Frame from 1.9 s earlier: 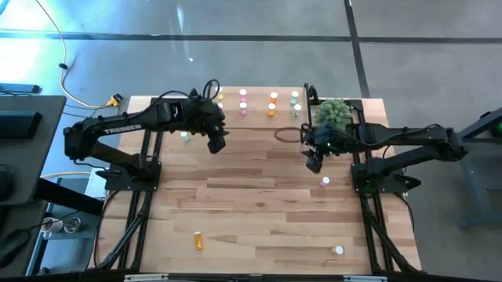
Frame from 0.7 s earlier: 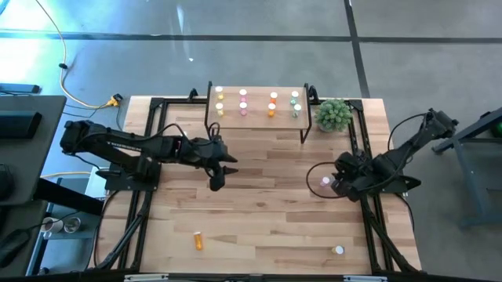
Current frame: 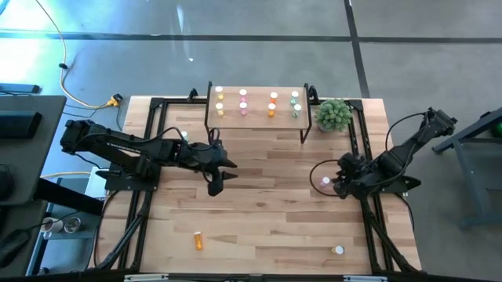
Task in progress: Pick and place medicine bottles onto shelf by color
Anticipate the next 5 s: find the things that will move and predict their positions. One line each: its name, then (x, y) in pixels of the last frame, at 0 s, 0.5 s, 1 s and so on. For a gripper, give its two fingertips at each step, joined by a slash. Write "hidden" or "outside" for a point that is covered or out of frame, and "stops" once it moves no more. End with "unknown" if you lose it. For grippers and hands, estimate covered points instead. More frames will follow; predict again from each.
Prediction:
pink medicine bottle with white cap: (324, 182) (324, 182) hidden hidden hidden hidden hidden (282, 162) (260, 155) (245, 151) (243, 150)
robot's left gripper: (237, 167)/(237, 176) (237, 167)/(237, 176) (237, 167)/(237, 176) (236, 168)/(236, 176) (235, 168)/(235, 176) (235, 168)/(235, 176) (235, 159)/(236, 172) (239, 153)/(240, 165) (239, 146)/(241, 158) stops
robot's right gripper: (331, 180)/(337, 174) (324, 181)/(331, 175) (322, 181)/(329, 176) (322, 182)/(329, 177) (322, 184)/(327, 180) (318, 185)/(322, 182) (295, 183)/(297, 179) (283, 164)/(285, 160) (263, 156)/(264, 152) (247, 154)/(248, 149) (242, 152)/(244, 147)

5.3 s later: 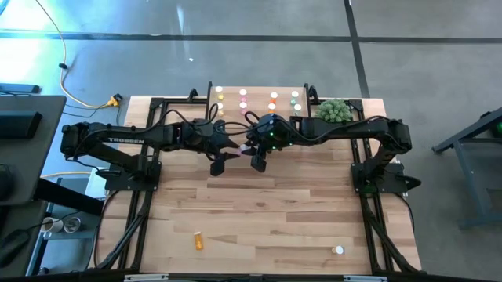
pink medicine bottle with white cap: (242, 150) (242, 149) (242, 144) (242, 140) (243, 133) (245, 127) (246, 122) (247, 121) (247, 119) (249, 111) (246, 118)
robot's left gripper: (239, 148)/(239, 155) (239, 149)/(239, 154) (239, 147)/(239, 152) (237, 139)/(238, 143) (242, 127)/(244, 132) (244, 123)/(246, 128) (245, 121)/(246, 126) (245, 121)/(246, 126) (242, 120)/(245, 126) (233, 115)/(238, 126) (226, 114)/(232, 124)
robot's right gripper: (242, 152)/(244, 147) (242, 152)/(243, 147) (242, 152)/(243, 145) (248, 143)/(250, 132) (246, 127)/(249, 116) (242, 124)/(246, 113) (243, 123)/(245, 114) (243, 121)/(245, 116) (243, 121)/(245, 116) (245, 112)/(247, 107) (241, 117)/(244, 112)

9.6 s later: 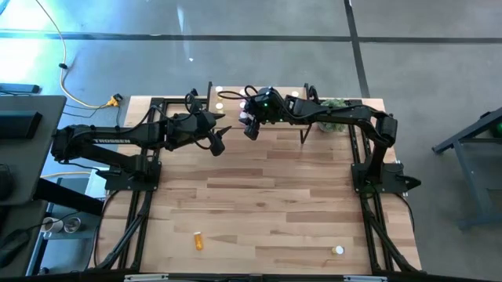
robot's left gripper: (225, 115)/(231, 126) (225, 116)/(230, 126) (222, 129)/(226, 140) (214, 157)/(218, 168) (203, 194)/(208, 203) (196, 223)/(202, 230) (196, 235)/(202, 242) (195, 234)/(202, 241) (188, 238)/(196, 244) (191, 237)/(199, 241) (191, 237)/(200, 240)
robot's right gripper: (240, 120)/(243, 112) (239, 118)/(243, 109) (245, 122)/(249, 113) (245, 142)/(247, 131) (246, 148)/(248, 138) (249, 150)/(251, 140) (252, 151)/(255, 142) stops

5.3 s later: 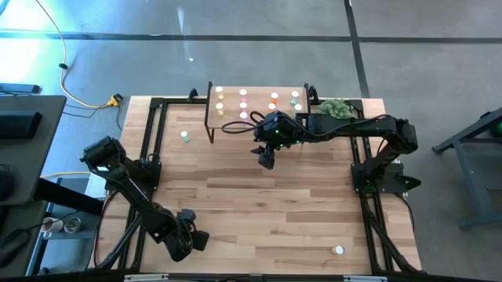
orange medicine bottle with white cap: hidden hidden hidden hidden (222, 219) (246, 196) (257, 171) (261, 155) (262, 149) stops
robot's left gripper: (189, 238)/(198, 241) (183, 242)/(192, 246) (180, 243)/(186, 246) (189, 240)/(192, 243) (217, 224)/(220, 228) (244, 200)/(245, 204) (259, 171)/(259, 176) (260, 152)/(261, 158) (261, 148)/(262, 154) stops
robot's right gripper: (252, 151)/(254, 142) (252, 151)/(254, 142) (252, 151)/(254, 142) (251, 151)/(253, 141) (259, 156)/(259, 146) (273, 156)/(272, 146) (277, 157)/(275, 146) (268, 152)/(267, 141) (260, 153)/(260, 142) stops

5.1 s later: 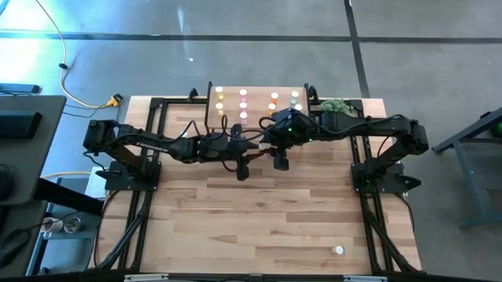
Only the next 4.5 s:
orange medicine bottle with white cap: (263, 149) (263, 148) (267, 141) (275, 126) (274, 116) stops
robot's left gripper: (262, 148)/(263, 153) (262, 147)/(263, 152) (258, 139)/(261, 150) (255, 140)/(259, 151) (247, 139)/(250, 150) (241, 136)/(245, 147) stops
robot's right gripper: (260, 151)/(260, 144) (260, 150)/(260, 144) (263, 144)/(264, 139) (271, 125)/(273, 120) (272, 119)/(274, 114) (269, 120)/(271, 115) (270, 120)/(272, 115) (270, 119)/(273, 112) stops

